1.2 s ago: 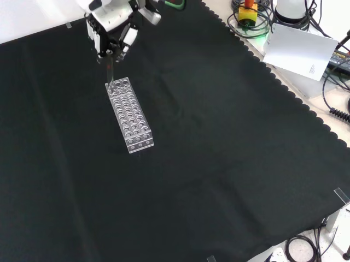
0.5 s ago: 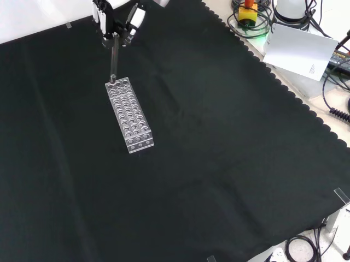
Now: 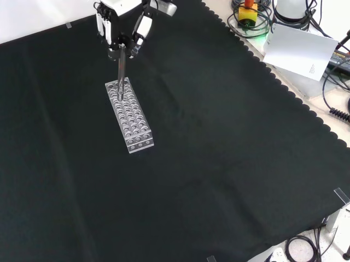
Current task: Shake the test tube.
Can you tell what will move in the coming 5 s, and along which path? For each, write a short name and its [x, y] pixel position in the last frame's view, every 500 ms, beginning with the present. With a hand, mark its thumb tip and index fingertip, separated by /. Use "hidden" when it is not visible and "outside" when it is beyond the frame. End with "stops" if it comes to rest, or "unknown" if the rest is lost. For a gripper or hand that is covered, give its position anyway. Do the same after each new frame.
clear glass test tube: [121, 73] [117, 70] [109, 49] [104, 17] [103, 22] [105, 54] [105, 64] [104, 65] [103, 47] [101, 39] [102, 51]
white and black robot hand: [130, 57]/[120, 51] [125, 56]/[116, 50] [117, 37]/[108, 31] outside [111, 22]/[102, 15] [112, 41]/[104, 35] [112, 50]/[103, 44] [112, 51]/[103, 45] [110, 37]/[102, 31] [108, 29]/[100, 23] [110, 40]/[101, 34]

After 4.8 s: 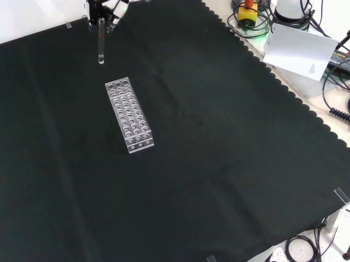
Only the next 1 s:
clear glass test tube: [101, 41] [104, 65] [104, 69]
white and black robot hand: [108, 31]/[100, 25] [112, 53]/[102, 47] [111, 56]/[102, 51]

